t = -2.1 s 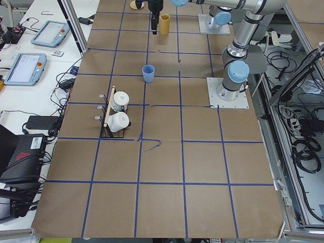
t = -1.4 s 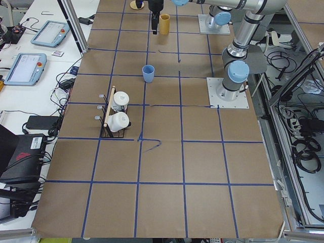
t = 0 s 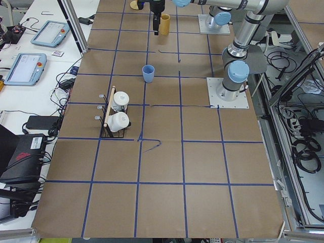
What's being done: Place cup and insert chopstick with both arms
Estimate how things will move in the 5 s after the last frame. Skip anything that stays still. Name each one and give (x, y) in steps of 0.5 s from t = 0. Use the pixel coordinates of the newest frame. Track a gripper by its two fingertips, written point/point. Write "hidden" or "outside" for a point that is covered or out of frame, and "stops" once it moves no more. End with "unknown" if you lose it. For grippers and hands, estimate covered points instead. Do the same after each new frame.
blue plastic cup: (148, 74) (148, 74) (148, 74) (148, 74) (148, 74) (148, 74) (148, 74) (148, 73) (147, 66) (156, 56) (164, 46)
robot's left gripper: (157, 36)/(158, 26) (157, 36)/(158, 26) (156, 38)/(158, 27) (153, 52)/(155, 42) (153, 68)/(154, 59) (151, 71)/(152, 62) (150, 71)/(151, 64) (149, 68)/(149, 68) (146, 60)/(146, 60) (153, 44)/(153, 44) (162, 40)/(162, 39)
robot's right gripper: outside outside outside outside outside outside (156, 1)/outside (150, 6)/outside (153, 11)/(154, 4) (155, 13)/(156, 8) (156, 13)/(156, 10)

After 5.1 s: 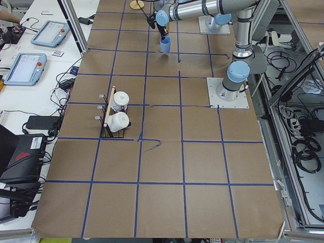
pink chopstick: hidden hidden hidden hidden hidden hidden hidden (156, 18) (159, 22) (161, 26) (163, 30)
robot's left gripper: (163, 40)/(163, 40) (166, 41)/(166, 40) (166, 41)/(163, 36) (155, 34)/(152, 25) (154, 31)/(155, 21) (153, 34)/(154, 24) stops
robot's right gripper: (156, 13)/(156, 10) (156, 13)/(157, 11) (156, 12)/(156, 11) (155, 10)/(155, 9) (153, 5)/(154, 4) outside outside (150, 1)/outside (154, 14)/(154, 13) (156, 16)/(156, 15) (159, 18)/(159, 17)

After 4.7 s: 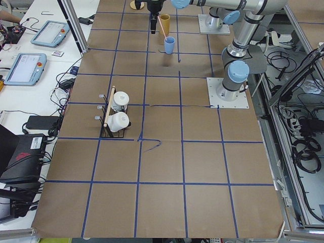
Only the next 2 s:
pink chopstick: (162, 27) (163, 31) (164, 35) stops
robot's right gripper: (157, 16)/(157, 16) (158, 18)/(159, 15) (156, 12)/(157, 6) outside outside

